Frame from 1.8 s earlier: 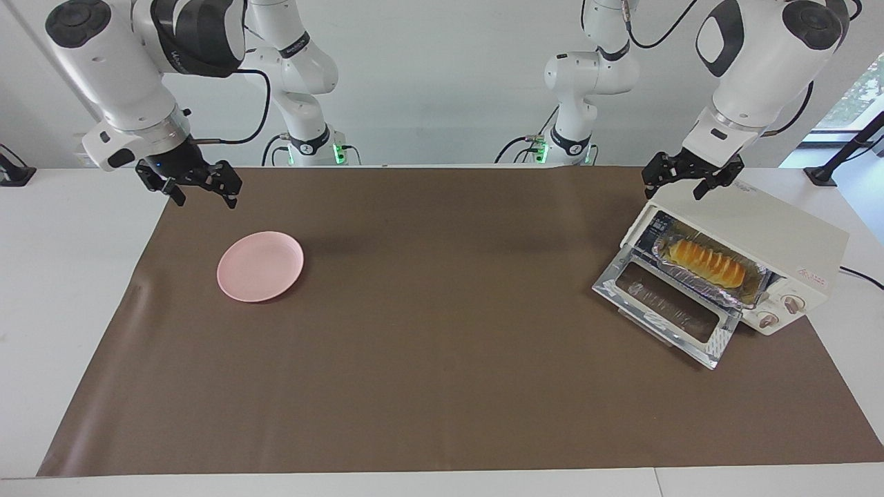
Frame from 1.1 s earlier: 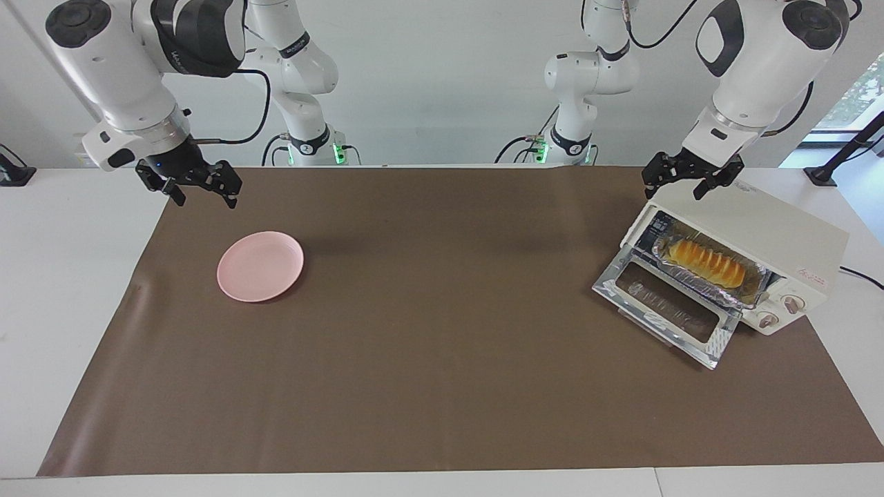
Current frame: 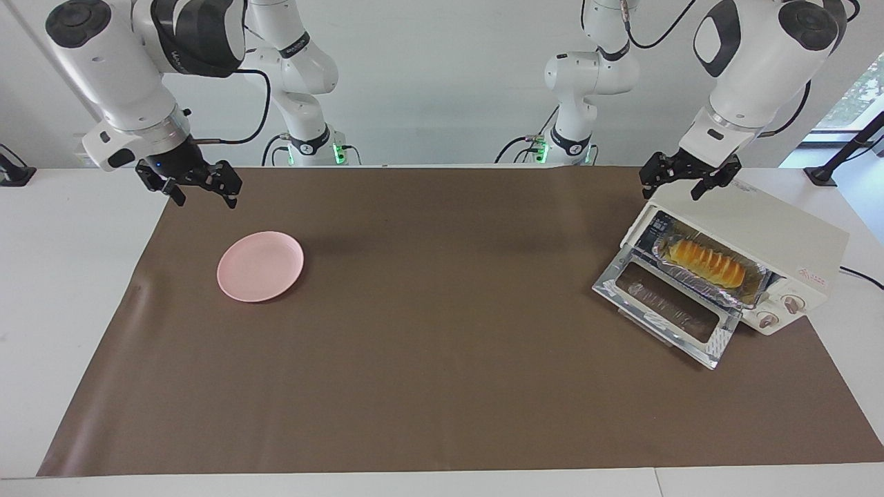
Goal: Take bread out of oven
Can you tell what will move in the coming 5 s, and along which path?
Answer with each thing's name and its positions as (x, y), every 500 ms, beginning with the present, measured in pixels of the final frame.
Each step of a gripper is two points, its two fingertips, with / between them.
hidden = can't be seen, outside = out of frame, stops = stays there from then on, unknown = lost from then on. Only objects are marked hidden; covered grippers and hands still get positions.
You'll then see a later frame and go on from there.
robot's left gripper: (650, 195)/(695, 196) (653, 196)/(697, 196) (644, 255)/(686, 238) (664, 299)/(693, 270) (657, 307)/(680, 276) (664, 303)/(688, 272) (678, 300)/(703, 269) (676, 300)/(702, 270) (673, 302)/(698, 272) (678, 300)/(701, 271) (681, 294)/(693, 280)

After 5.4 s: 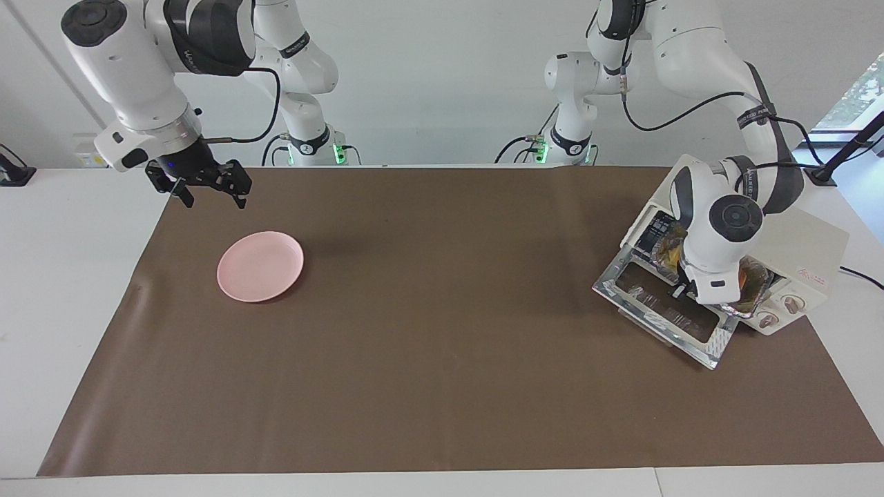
yellow ridged bread loaf: (706, 266) (688, 280) (635, 291) (559, 284) (522, 299) (464, 297) (449, 285) (442, 280) stops
aluminium foil tray: (709, 273) (693, 282) (638, 290) (560, 283) (526, 296) (463, 293) (448, 281) (440, 275) stops
robot's left gripper: (685, 289)/(685, 289) (666, 299)/(666, 298) (602, 303)/(603, 303) (527, 290)/(528, 290) (485, 300)/(486, 300) (431, 286)/(432, 286) (416, 278)/(417, 279) (410, 276)/(411, 276) (409, 277)/(410, 277) (404, 278)/(412, 278) (392, 277)/(428, 275)
robot's right gripper: (192, 204)/(241, 205) (192, 204)/(241, 205) (192, 204)/(241, 205) (191, 204)/(239, 205) (191, 204)/(239, 205) (188, 204)/(236, 205) (185, 204)/(233, 206) (191, 210)/(239, 211) (194, 209)/(242, 210) (208, 210)/(256, 209) (218, 211)/(264, 210)

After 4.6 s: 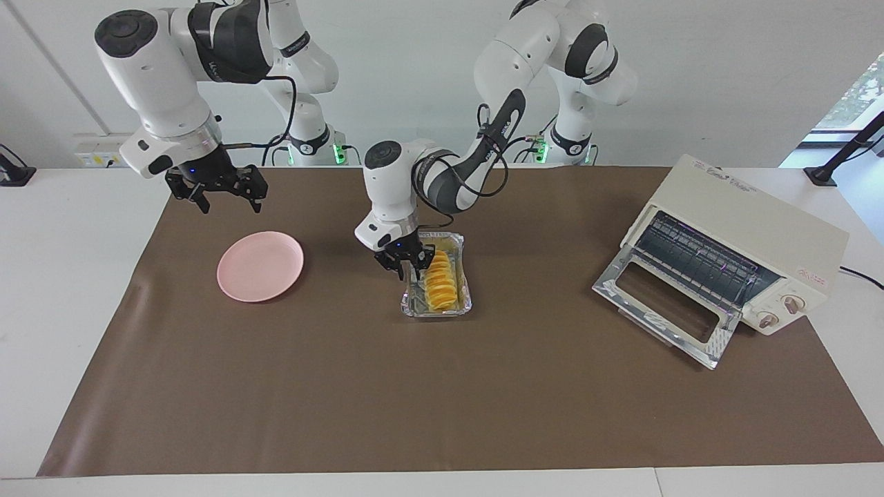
robot's left gripper: (401, 279)/(416, 278) (392, 276)/(429, 275) (403, 277)/(443, 273) (453, 279)/(495, 271) (571, 252)/(619, 245) (644, 210)/(693, 202) (658, 198)/(704, 194) (648, 199)/(694, 199) (639, 200)/(686, 200) stops
robot's right gripper: (209, 210)/(257, 209) (218, 212)/(264, 211) (232, 218)/(278, 216) (248, 231)/(294, 229) (299, 248)/(344, 246) (341, 263)/(384, 262) (383, 273)/(423, 275) (383, 279)/(421, 283) (383, 279)/(419, 283) (389, 274)/(425, 276) (398, 277)/(416, 279)

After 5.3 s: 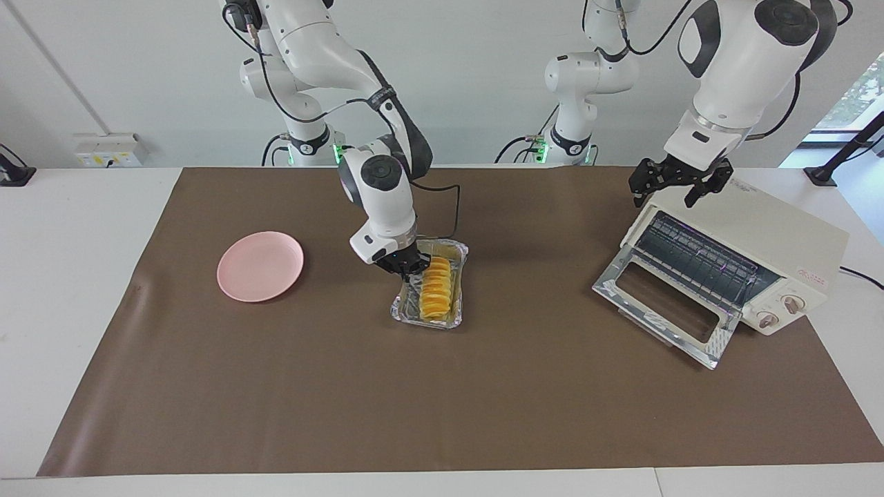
yellow ridged bread loaf: (435, 287) (378, 289) (292, 298) (255, 324) (254, 342) (257, 346) (258, 344) stops
aluminium foil tray: (431, 283) (369, 284) (279, 293) (241, 321) (241, 339) (244, 343) stops
robot's right gripper: (406, 280)/(407, 280) (353, 281)/(353, 281) (248, 293)/(249, 293) (212, 330)/(213, 330) (216, 346)/(217, 346) (223, 348)/(224, 347) (224, 340)/(225, 340) (205, 341)/(237, 334) (226, 343)/(268, 335) (238, 344)/(277, 337) (253, 345)/(274, 341)

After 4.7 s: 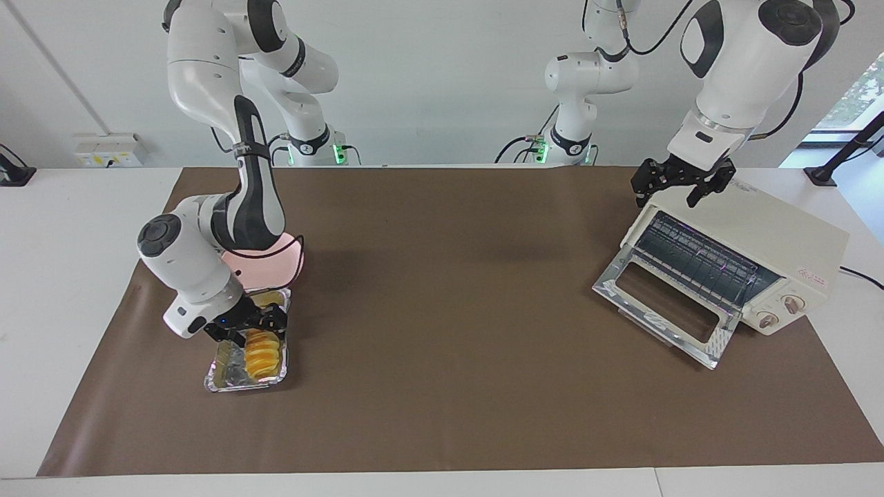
yellow ridged bread loaf: (262, 342) (264, 340) (249, 302) (256, 264) (260, 241) (257, 245) (254, 250) (257, 260) (267, 262) stops
robot's right gripper: (244, 344)/(281, 337) (258, 341)/(265, 339) (244, 304)/(247, 303) (250, 260)/(253, 259) (256, 238)/(259, 237) (256, 243)/(259, 242) (251, 249)/(254, 249) (253, 258)/(256, 258) (265, 261)/(269, 261) (252, 262)/(279, 258) (236, 257)/(275, 251)

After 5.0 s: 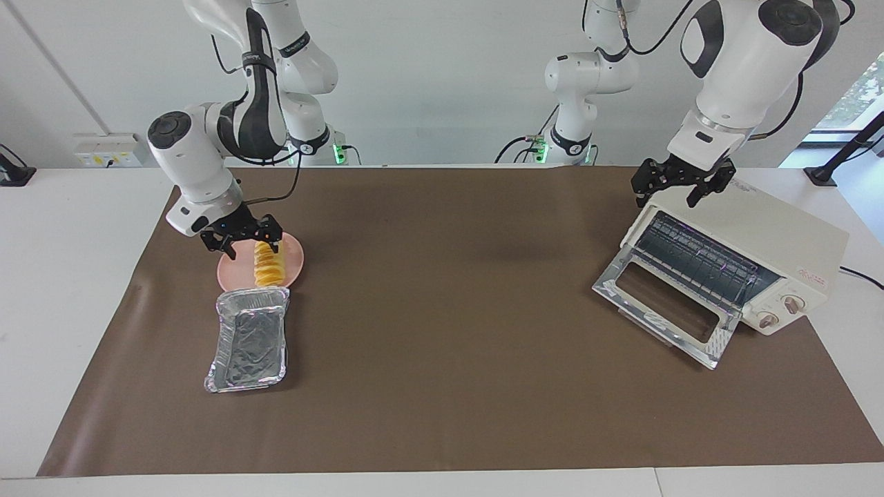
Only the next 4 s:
robot's right gripper: (236, 257)/(275, 251) (219, 233)/(262, 225) (187, 194)/(235, 188) (179, 199)/(229, 196) (177, 198)/(227, 196) stops

